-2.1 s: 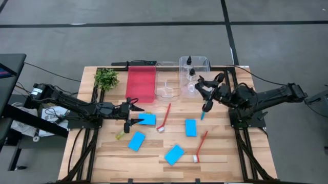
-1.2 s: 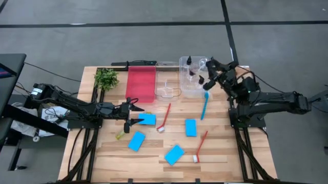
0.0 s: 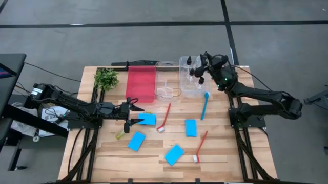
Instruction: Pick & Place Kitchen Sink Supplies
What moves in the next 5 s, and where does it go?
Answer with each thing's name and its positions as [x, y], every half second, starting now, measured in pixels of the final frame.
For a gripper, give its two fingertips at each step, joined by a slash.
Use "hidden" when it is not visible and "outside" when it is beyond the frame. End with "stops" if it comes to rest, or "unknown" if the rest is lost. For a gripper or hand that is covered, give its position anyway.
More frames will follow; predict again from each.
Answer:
clear bottle with black cap: [201, 63] [200, 67] [199, 69] [199, 70] [200, 71] stops
right gripper: [200, 56]/[206, 52] [199, 59]/[205, 55] [198, 61]/[204, 58] [198, 61]/[205, 58] [199, 58]/[208, 56] [200, 60]/[207, 57] [198, 79]/[203, 74] [196, 105]/[198, 99] [194, 116]/[195, 110] stops

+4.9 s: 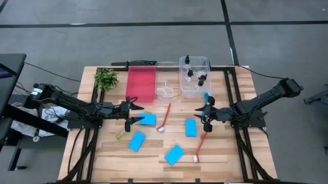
right gripper: [194, 114]/[194, 109] [194, 114]/[194, 109] [194, 114]/[194, 109] [195, 113]/[196, 109] [197, 112]/[198, 108] [198, 111]/[200, 107] [200, 110]/[202, 105] [202, 110]/[205, 105] [203, 110]/[209, 107] [204, 109]/[209, 108] [206, 108]/[208, 108]

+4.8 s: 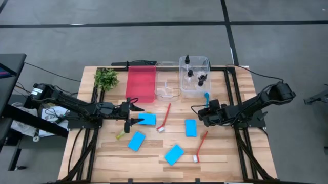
blue dish brush: [207, 105] [205, 105] [204, 105] [207, 97] [210, 88] [209, 85] [205, 86] [200, 88] stops
clear bottle with black cap: [199, 88] [193, 89] [192, 89] [192, 89] [192, 89] [192, 89] [192, 89] [192, 89] [192, 89] [192, 89] [196, 88]
left gripper: [145, 110]/[145, 120] [145, 110]/[145, 120] [145, 110]/[145, 120] [145, 110]/[145, 120] [145, 110]/[145, 120] [143, 107]/[143, 115] [142, 102]/[142, 107] [140, 97]/[140, 99] [140, 95]/[140, 96] [147, 95]/[147, 96] [152, 95]/[152, 96]
right gripper: [206, 108]/[208, 108] [206, 108]/[208, 108] [206, 108]/[208, 108] [208, 101]/[210, 100] [210, 93]/[212, 93] [208, 91]/[211, 90] [205, 91]/[207, 90] [201, 91]/[203, 90] stops

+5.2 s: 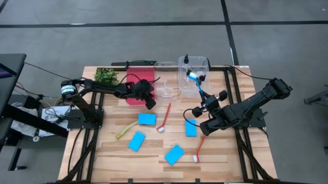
blue dish brush: [199, 88] [192, 83] [170, 79] [164, 75] [165, 74] [166, 73] [167, 73] [168, 76] [172, 80] [174, 83] [174, 83]
right gripper: [199, 91]/[202, 90] [192, 88]/[195, 86] [172, 84]/[175, 82] [166, 80]/[168, 78] [167, 79]/[169, 77] [167, 78]/[169, 77] [168, 78]/[170, 76] [166, 83]/[169, 81] [163, 92]/[166, 89] [164, 110]/[165, 106] [181, 127]/[180, 122]

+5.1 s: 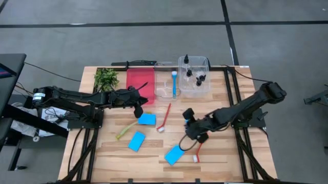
left gripper: [148, 99]/[148, 100] [150, 109]/[150, 111] [152, 111]/[152, 114] stops
right gripper: [187, 130]/[184, 125] [201, 144]/[197, 139] [204, 144]/[198, 139] [204, 144]/[198, 139] [203, 144]/[198, 139] [201, 145]/[197, 140] [203, 146]/[197, 141] [203, 146]/[197, 142] [202, 148]/[197, 144] stops

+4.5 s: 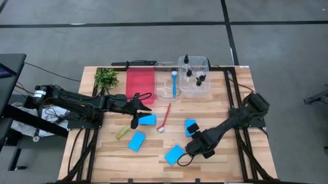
right gripper: [202, 148]/[197, 144] [202, 148]/[197, 144] [201, 148]/[197, 145] [201, 149]/[198, 146] [200, 148]/[198, 147] [199, 148]/[197, 146] [197, 147]/[195, 146] [194, 145]/[192, 143] [183, 132]/[182, 130] [171, 119]/[171, 117] [162, 109]/[162, 107]

